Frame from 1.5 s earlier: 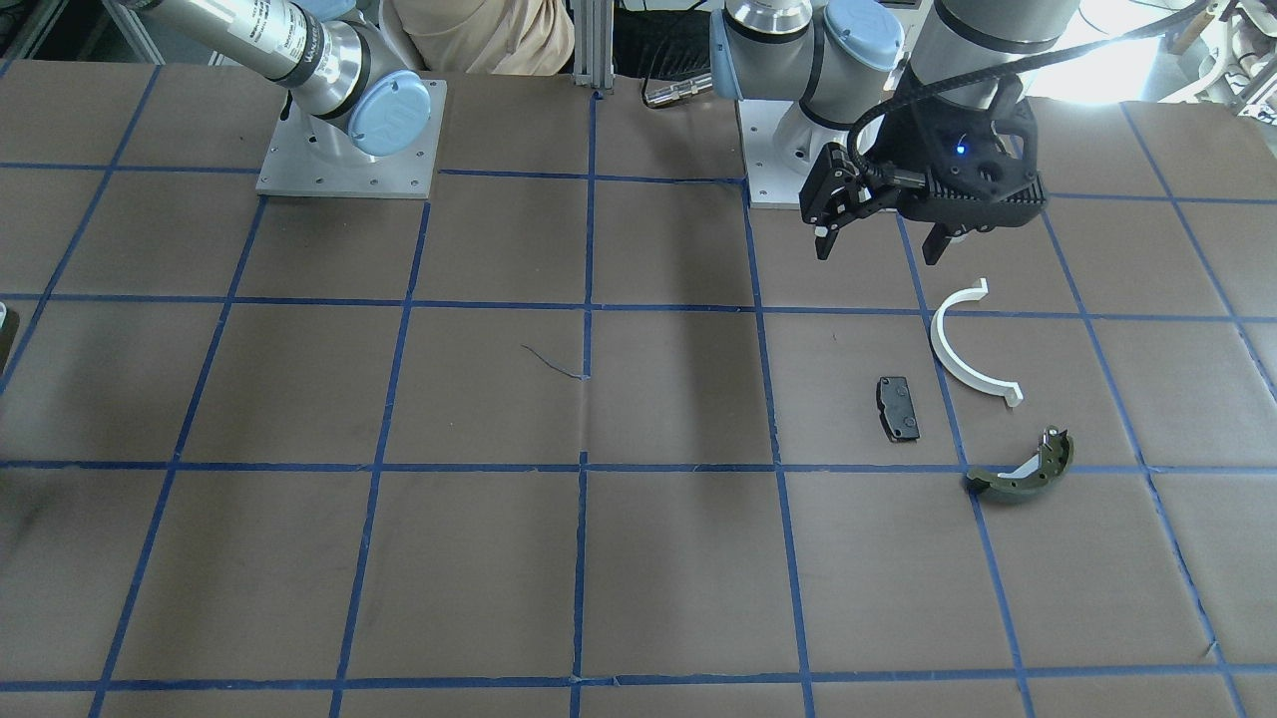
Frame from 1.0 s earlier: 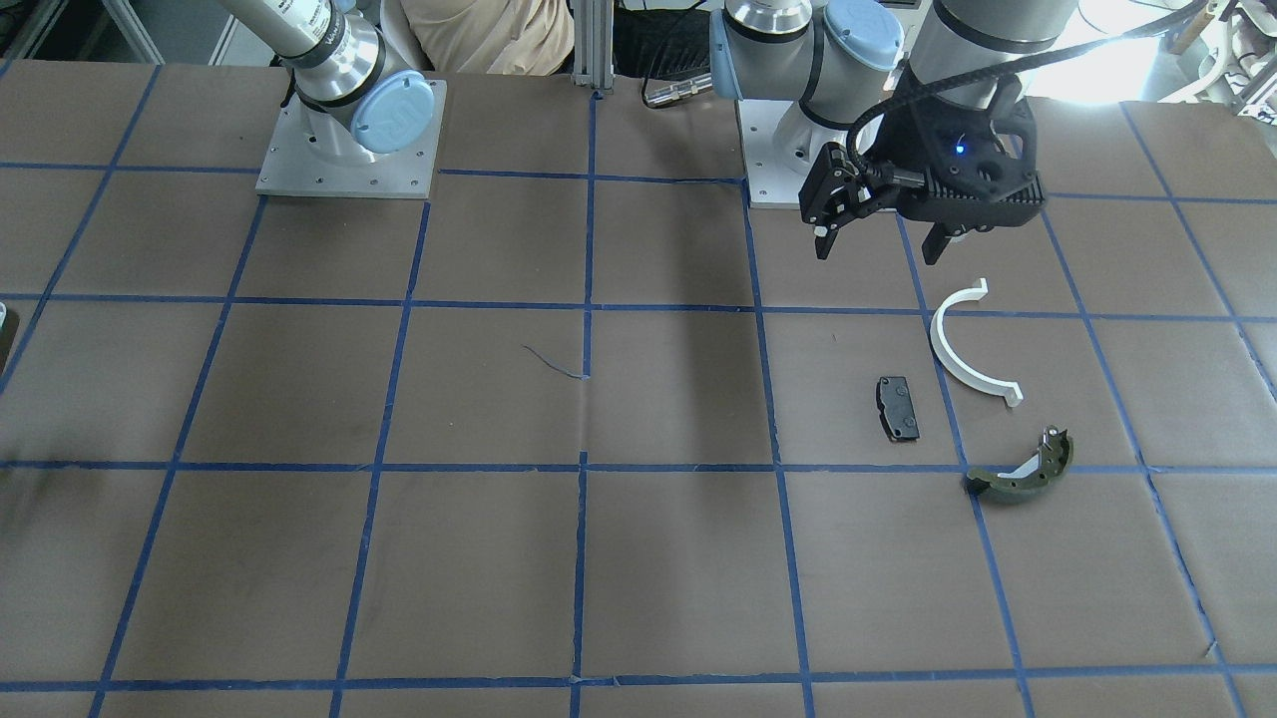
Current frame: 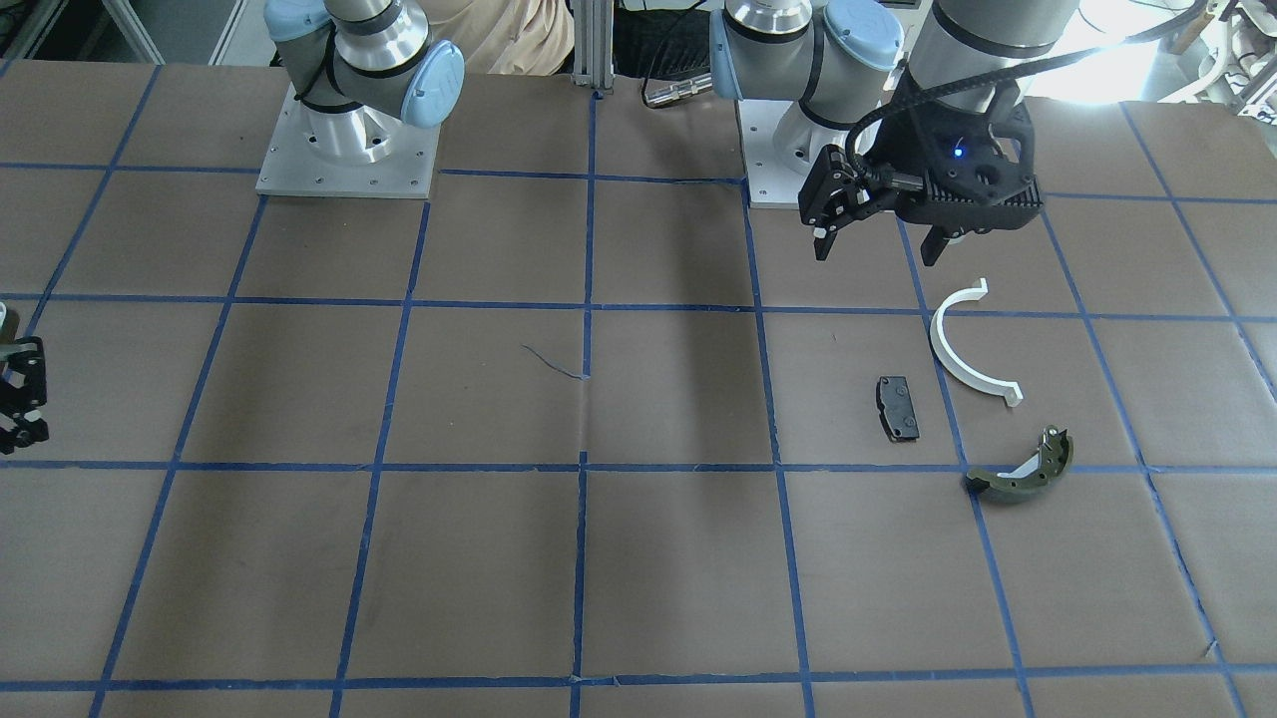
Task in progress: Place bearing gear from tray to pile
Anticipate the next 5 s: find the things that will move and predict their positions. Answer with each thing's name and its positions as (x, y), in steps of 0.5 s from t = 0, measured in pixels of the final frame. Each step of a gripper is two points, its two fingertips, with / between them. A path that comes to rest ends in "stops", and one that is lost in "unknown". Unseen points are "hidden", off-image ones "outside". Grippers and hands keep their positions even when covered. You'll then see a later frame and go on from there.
robot's left gripper: (920, 261)/(823, 257) (921, 263)/(824, 258) (921, 264)/(823, 259) (920, 265)/(823, 260) (917, 269)/(821, 264) (869, 325)/(784, 323) (764, 396)/(691, 394) (698, 412)/(630, 412) (686, 428)/(622, 426) (677, 428)/(626, 427) (671, 424)/(629, 422)
robot's right gripper: (118, 439)/(90, 448) (400, 415)/(377, 419) (591, 391)/(571, 392) (649, 404)/(624, 403) (653, 408)/(586, 413) (544, 462)/(468, 464) (327, 471)/(247, 465) (72, 423)/outside outside outside outside

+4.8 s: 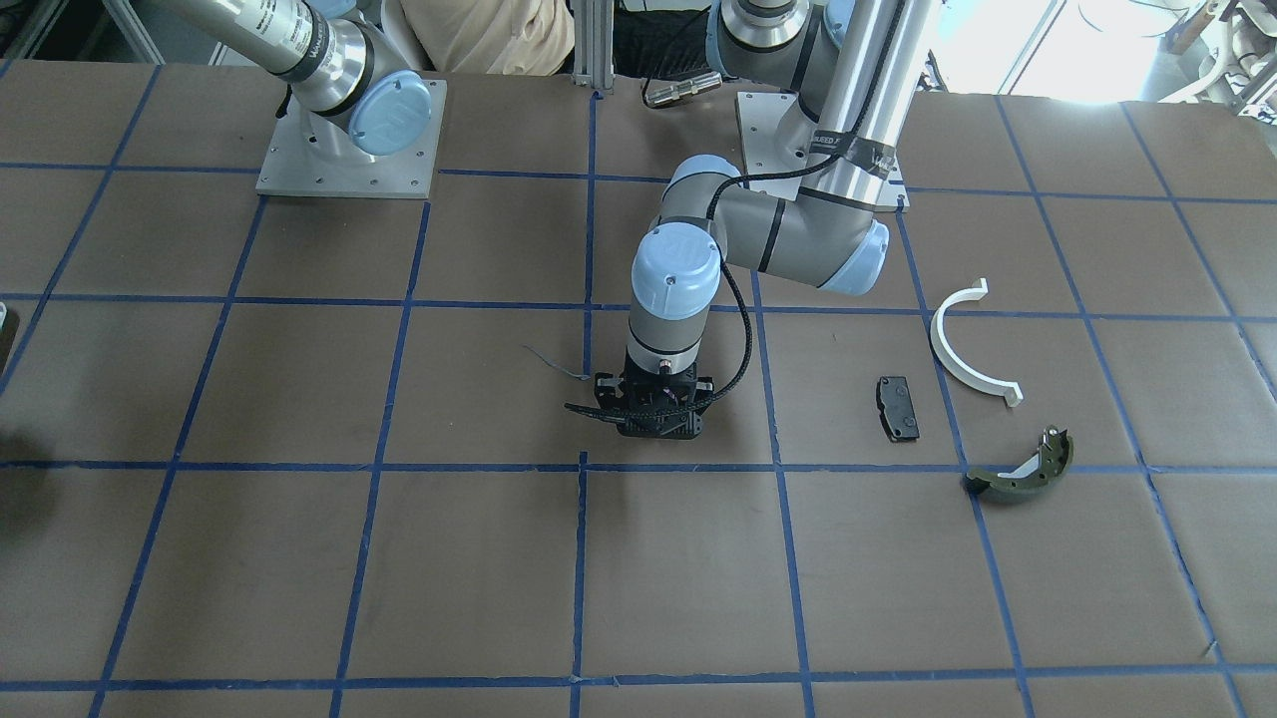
robot's left gripper: (673, 426)/(627, 425) (664, 421)/(636, 420) (663, 429)/(641, 428) (720, 444)/(696, 444) (854, 453)/(830, 452) (947, 442)/(924, 441) (951, 422)/(929, 422) (959, 424)/(930, 424) (993, 427)/(924, 426) (969, 433)/(892, 431) (919, 402)/(838, 404)
robot's right gripper: outside outside outside outside outside outside outside (199, 426)/(178, 425) (475, 408)/(456, 404) (613, 406)/(596, 401) (613, 421)/(566, 409)

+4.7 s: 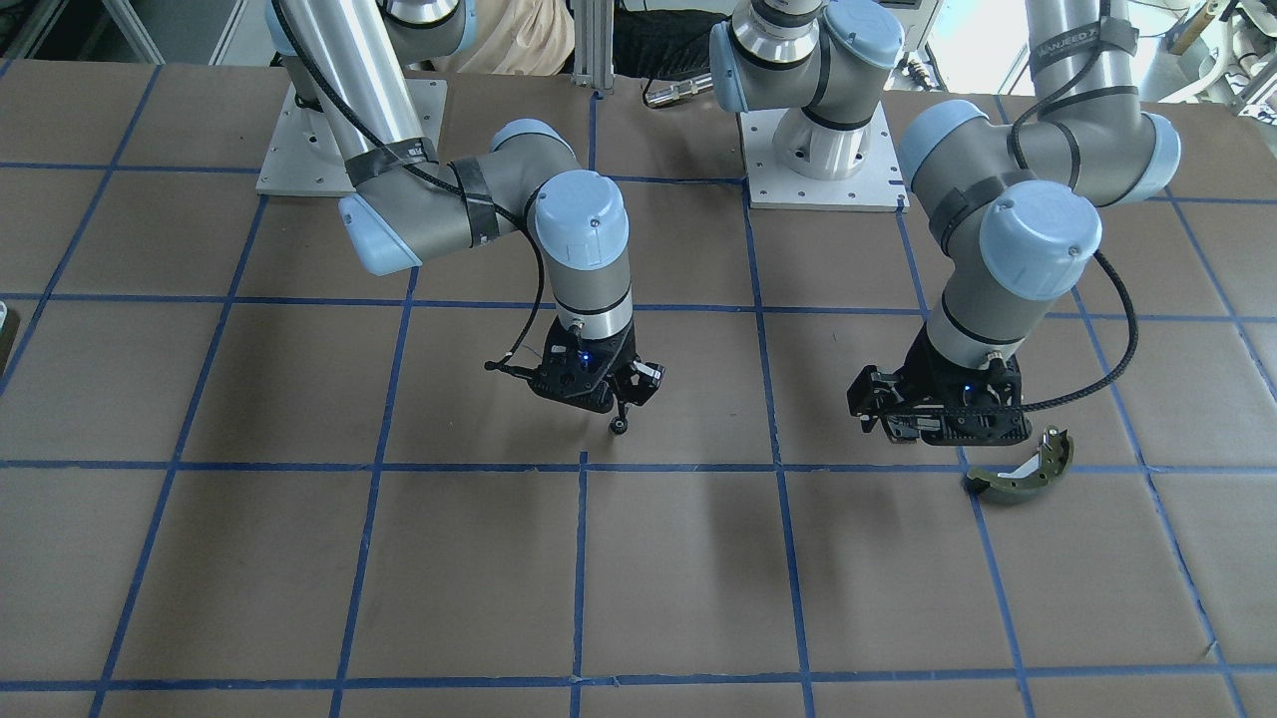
robot's left gripper: (948, 425)/(871, 426) (909, 377)/(824, 381) (897, 300)/(804, 304) (845, 309)/(756, 313) (707, 381)/(628, 386) (657, 410)/(587, 414) (653, 418)/(586, 422) (643, 422)/(597, 425) (627, 428)/(610, 429) (700, 435)/(680, 435) (845, 426)/(825, 425)
robot's right gripper: (621, 409)/(600, 403) (577, 428)/(511, 416) (442, 387)/(354, 381) (420, 300)/(316, 310) (381, 269)/(276, 282) (375, 255)/(274, 263) (375, 250)/(274, 255) (373, 247)/(272, 251) (360, 241)/(257, 242) stops

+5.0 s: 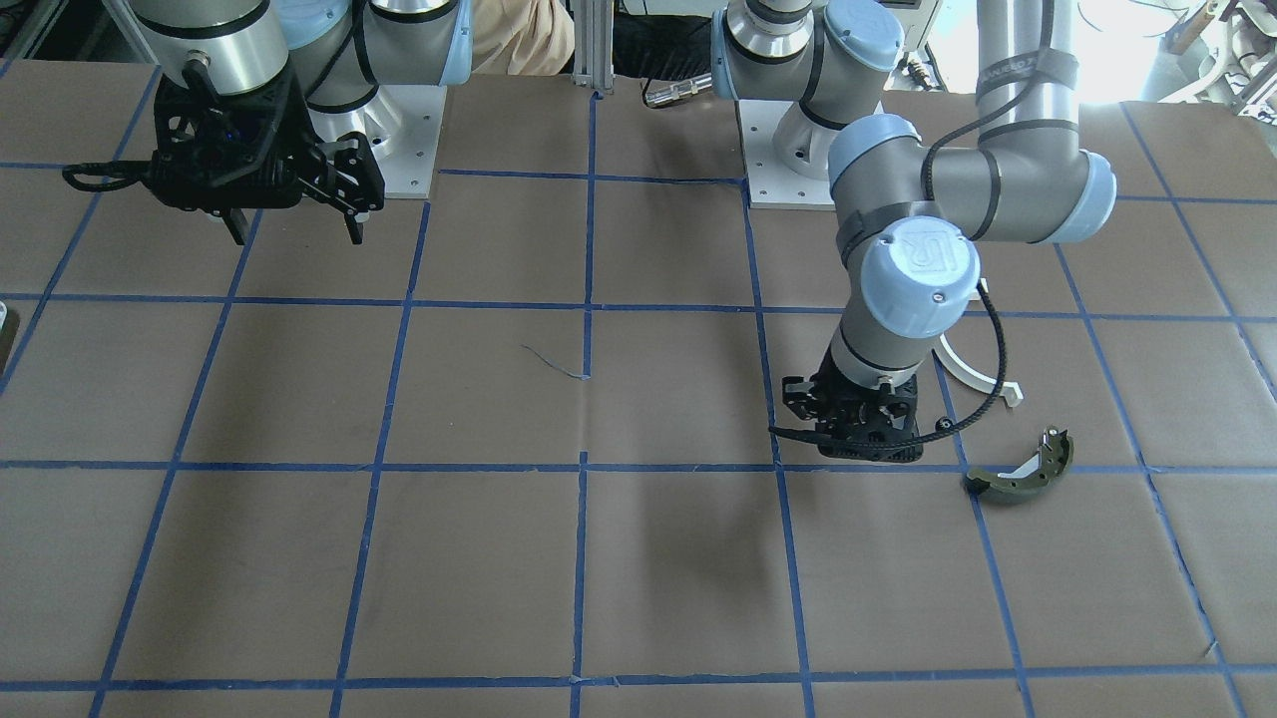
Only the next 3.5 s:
robot's left gripper: (836, 427)/(816, 426) (920, 411)/(901, 409) (934, 400)/(917, 399) (929, 387)/(913, 387) (958, 387)/(907, 388) (996, 391)/(925, 391) (986, 360)/(901, 361) (883, 279)/(789, 281)

